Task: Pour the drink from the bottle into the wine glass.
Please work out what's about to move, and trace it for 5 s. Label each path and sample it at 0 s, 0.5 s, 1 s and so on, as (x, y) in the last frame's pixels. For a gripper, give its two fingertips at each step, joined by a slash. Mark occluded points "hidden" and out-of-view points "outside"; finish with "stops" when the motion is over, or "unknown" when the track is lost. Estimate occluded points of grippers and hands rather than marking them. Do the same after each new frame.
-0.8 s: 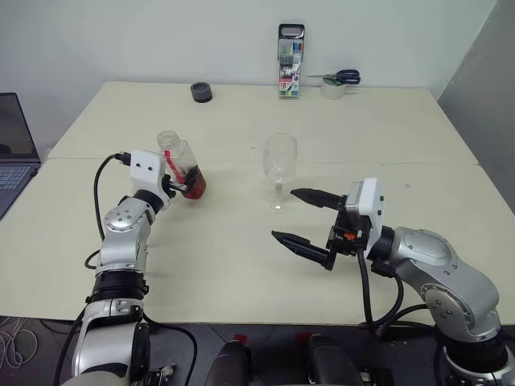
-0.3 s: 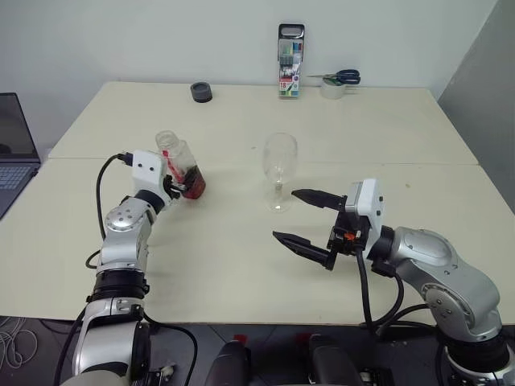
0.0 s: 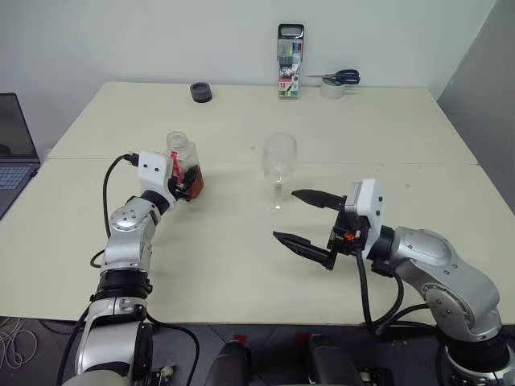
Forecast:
clear plastic bottle with red label: (185, 166) (222, 129) (240, 114) (249, 113) (250, 109) (246, 99) (245, 93) (244, 91) (243, 91) (242, 90) (242, 85)
left gripper: (169, 165)/(198, 166) (207, 122)/(237, 131) (241, 99)/(243, 128) (254, 97)/(249, 125) (256, 92)/(249, 121) (251, 83)/(245, 113) (251, 77)/(244, 106) (250, 74)/(243, 104) (249, 74)/(242, 104) (249, 74)/(241, 104) (251, 68)/(242, 97)
right gripper: (291, 192)/(273, 232) (303, 169)/(280, 204) (332, 151)/(306, 182) (334, 151)/(308, 183) (328, 154)/(304, 185) (323, 156)/(298, 186) (318, 159)/(292, 189) (315, 162)/(288, 191) (319, 163)/(291, 191) (318, 157)/(291, 187) (310, 162)/(283, 192)

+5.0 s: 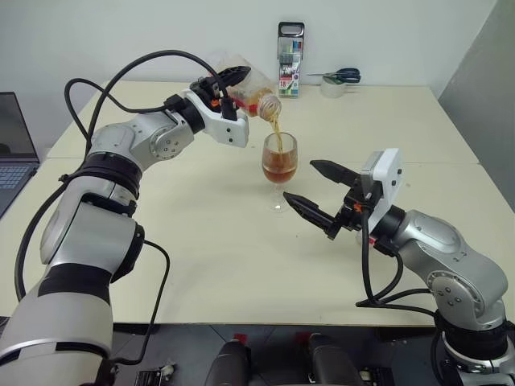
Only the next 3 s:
clear plastic bottle with red label: (242, 85) (244, 90) (243, 97) (192, 139) (168, 167) (168, 172) (167, 175)
left gripper: (251, 68)/(242, 97) (252, 71)/(245, 101) (244, 79)/(245, 108) (181, 131)/(202, 141) (153, 166)/(183, 168) (155, 177)/(190, 179) (153, 186)/(192, 189)
right gripper: (310, 162)/(283, 192) (308, 166)/(282, 196) (304, 163)/(278, 195) (283, 174)/(262, 210) (270, 185)/(253, 226) (268, 188)/(252, 229) (274, 187)/(256, 224)

